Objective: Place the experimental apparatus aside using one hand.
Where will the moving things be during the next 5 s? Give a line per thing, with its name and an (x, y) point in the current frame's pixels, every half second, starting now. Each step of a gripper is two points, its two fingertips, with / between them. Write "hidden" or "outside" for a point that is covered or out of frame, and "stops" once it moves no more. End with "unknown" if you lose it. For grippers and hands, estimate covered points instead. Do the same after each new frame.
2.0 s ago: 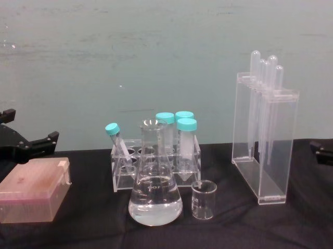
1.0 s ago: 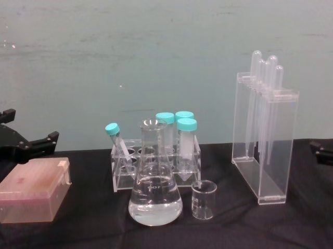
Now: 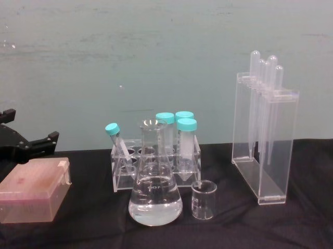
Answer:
robot's right gripper: outside outside (320, 86)/outside (288, 73)/outside (269, 78)/(320, 63) (260, 77)/(310, 65) (250, 77)/(299, 65) (253, 80)/(302, 68) (251, 87)/(299, 75) (248, 89)/(295, 78) (250, 89)/(297, 80)

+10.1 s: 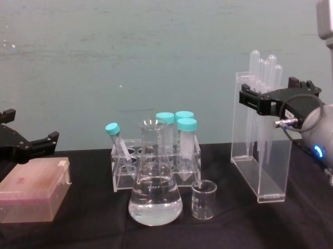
clear acrylic rack with plastic pipettes: (263, 131) (263, 131) (262, 131) (261, 131) (260, 131) (263, 130) (268, 127) (273, 125) (281, 123) (292, 121) (303, 119)
robot's right gripper: (245, 90)/(291, 82) (247, 89)/(289, 82) (254, 88)/(281, 83) (254, 88)/(281, 83) (253, 88)/(280, 83) (256, 85)/(283, 81) (261, 83)/(289, 79) (265, 80)/(293, 76) (272, 78)/(300, 73) (283, 75)/(312, 71) (298, 73)/(326, 69)

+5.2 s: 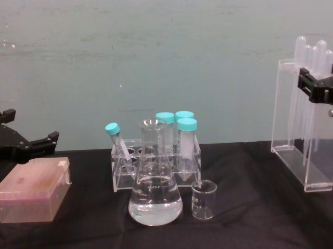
clear acrylic rack with plastic pipettes: (307, 119) (321, 118) (330, 119) (332, 118) (332, 118) (332, 119) (332, 120) (332, 122) (332, 125) stops
robot's right gripper: (304, 73)/(332, 69) (320, 73)/outside (332, 74)/outside outside outside outside outside outside outside stops

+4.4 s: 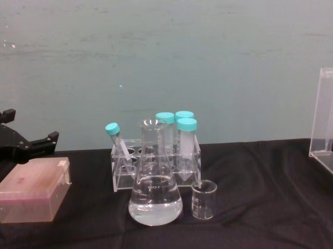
robot's right gripper: outside outside outside outside outside outside outside (308, 48)/outside (269, 88)/(304, 72) (253, 126)/(282, 105) (238, 145)/(261, 121)

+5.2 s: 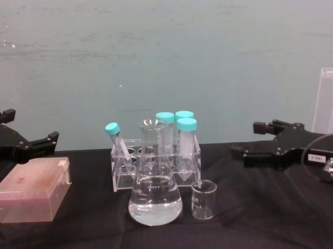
robot's right gripper: (233, 150)/(255, 127) (215, 162)/(234, 136) (201, 171)/(217, 143) (196, 182)/(212, 153) (196, 189)/(212, 159) (194, 197)/(209, 166) (193, 201)/(207, 169) (191, 204)/(205, 173) stops

